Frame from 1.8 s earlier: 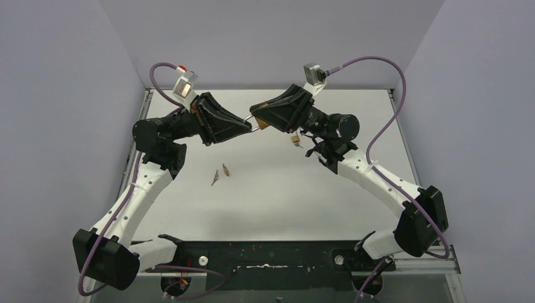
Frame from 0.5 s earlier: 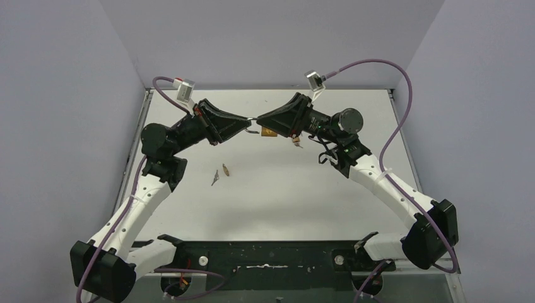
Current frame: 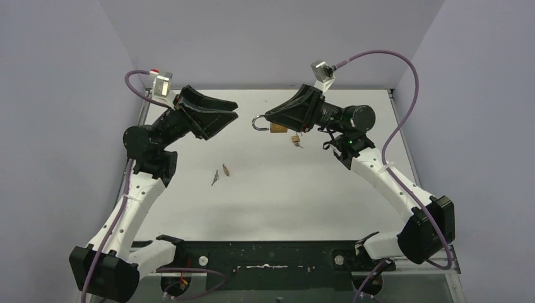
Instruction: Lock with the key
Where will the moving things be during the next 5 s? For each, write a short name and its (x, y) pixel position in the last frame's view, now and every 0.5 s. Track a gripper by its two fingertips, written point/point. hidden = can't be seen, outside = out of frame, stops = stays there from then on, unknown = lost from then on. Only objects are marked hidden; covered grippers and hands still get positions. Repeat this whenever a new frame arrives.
robot's left gripper: (236, 105)/(237, 113) (252, 125)/(247, 136) (259, 134)/(253, 144) (261, 137)/(261, 137) (263, 136)/(263, 137) (257, 127)/(257, 127) (256, 127)/(256, 127) (255, 126)/(255, 126) (254, 124)/(254, 124) stops
robot's right gripper: (267, 117)/(266, 115) (269, 125)/(267, 123) (265, 127)/(263, 125) (266, 128)/(264, 127) (272, 131)/(264, 125) (275, 134)/(266, 127) (275, 132)/(265, 125) (276, 123)/(267, 114) (275, 118)/(270, 111) (275, 119)/(270, 113) (284, 111)/(281, 107)

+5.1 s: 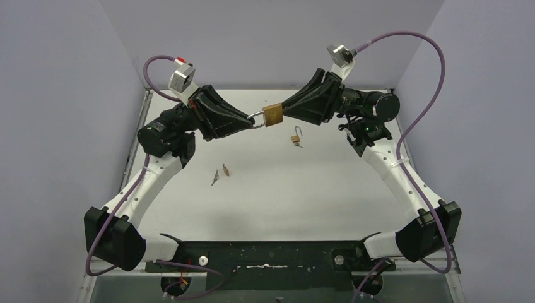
large brass padlock: (269, 116) (269, 116) (269, 116) (272, 118) (271, 118) (264, 121) (263, 120) (261, 116) (255, 112) (252, 109) (254, 108)
robot's left gripper: (252, 122)/(252, 122) (252, 121)/(252, 121) (252, 121)/(252, 121) (256, 126)/(256, 126) (256, 124)/(256, 125) (253, 126)/(253, 127) (254, 125)/(253, 126) (253, 120)/(253, 120) (248, 114)/(248, 115) (245, 107)/(245, 108) (244, 100)/(244, 100)
robot's right gripper: (284, 111)/(281, 107) (283, 109)/(283, 109) (284, 110)/(284, 110) (285, 111)/(285, 111) (283, 112)/(283, 112) (276, 115)/(276, 115) (275, 115)/(275, 115) (271, 112)/(271, 112) (264, 110)/(264, 110) (260, 106)/(260, 106) (264, 109)/(264, 109)

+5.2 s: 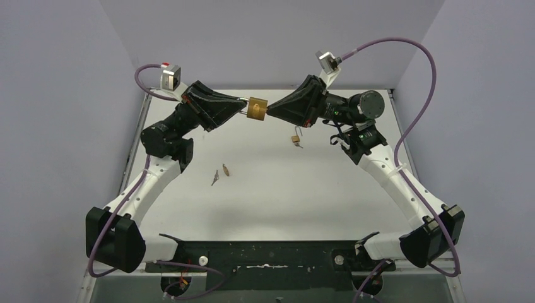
large brass padlock: (254, 108) (257, 112) (253, 112) (243, 113) (241, 131) (235, 154) (239, 161) (243, 164) (246, 165) stops
single silver key: hidden hidden hidden (277, 119) (279, 125) (279, 139) (279, 146) hidden hidden hidden hidden
robot's left gripper: (247, 101)/(246, 102) (249, 105)/(249, 105) (246, 111)/(246, 111) (234, 104)/(234, 104) (231, 120)/(232, 120) (233, 146)/(234, 146) (236, 150)/(236, 150) (241, 152)/(241, 152) (243, 157)/(243, 157) (245, 157)/(245, 157) (245, 156)/(250, 156)
robot's right gripper: (266, 112)/(266, 112) (270, 115)/(270, 115) (273, 116)/(273, 116) (282, 118)/(282, 118) (286, 119)/(286, 119) (284, 139)/(284, 139) (276, 147)/(276, 147) (267, 151)/(267, 151) (263, 159)/(263, 159) (260, 160)/(260, 160) (258, 159)/(263, 158)

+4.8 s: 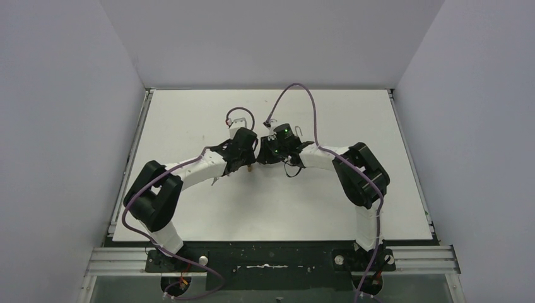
small long-shackle brass padlock: (297, 136) (297, 136) (297, 136) (297, 136) (297, 136) hidden hidden (278, 135) (267, 153) (263, 155) (263, 155)
small keys on a ring: hidden hidden (298, 146) (298, 146) (298, 146) (298, 146) (296, 145) (284, 146) (279, 164) (279, 168) (278, 169)
robot's left gripper: (245, 156)/(249, 156) (241, 157)/(251, 156) (230, 144)/(250, 141) (220, 149)/(241, 146) (217, 151)/(238, 146) (215, 150)/(236, 146) (213, 150)/(234, 145) (229, 138)/(246, 143) (242, 123)/(245, 144) (246, 141)/(241, 162) (248, 137)/(244, 156)
robot's right gripper: (259, 160)/(262, 159) (261, 158)/(269, 156) (277, 134)/(289, 132) (288, 133)/(301, 131) (292, 139)/(302, 137) (293, 141)/(300, 139) (293, 140)/(298, 139) (279, 138)/(283, 136) (270, 162)/(272, 158) stops

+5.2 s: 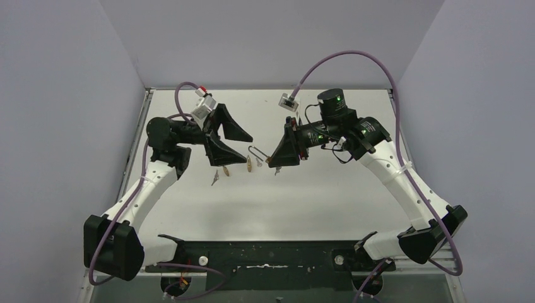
small long-shackle brass padlock: (262, 156) (262, 155) (262, 154) (260, 137) (251, 109) stops
small keys on a ring: (278, 170) (277, 170) (277, 168) (273, 150) (267, 109) (267, 107) (266, 105) (265, 104) (264, 104) (264, 104) hidden
robot's left gripper: (252, 140)/(247, 158) (256, 146)/(253, 154) (255, 151)/(255, 151) (250, 132)/(250, 132) (239, 110)/(239, 110) stops
robot's right gripper: (269, 164)/(270, 160) (268, 164)/(269, 161) (268, 163)/(269, 159) (273, 142)/(280, 126) (280, 115)/(283, 95) (269, 113)/(270, 96) (261, 111)/(261, 99) (254, 111)/(255, 105) stops

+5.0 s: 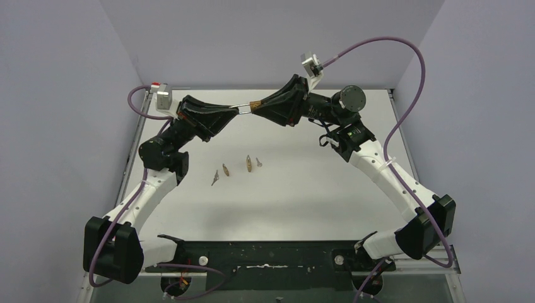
small long-shackle brass padlock: (248, 107) (249, 110) (267, 109) (267, 119) (261, 122) (259, 120) (260, 116) stops
robot's left gripper: (237, 109)/(237, 109) (239, 108)/(238, 121) (240, 110)/(236, 134) (242, 121)/(237, 146) (241, 115)/(237, 134) (241, 110)/(240, 120) (241, 116)/(241, 126) (244, 119)/(243, 127) (247, 122)/(247, 122) stops
robot's right gripper: (253, 109)/(253, 108) (255, 111)/(255, 109) (272, 109)/(271, 107) (278, 119)/(276, 117) (266, 120)/(265, 119) (264, 121)/(263, 120) (266, 116)/(265, 115) stops

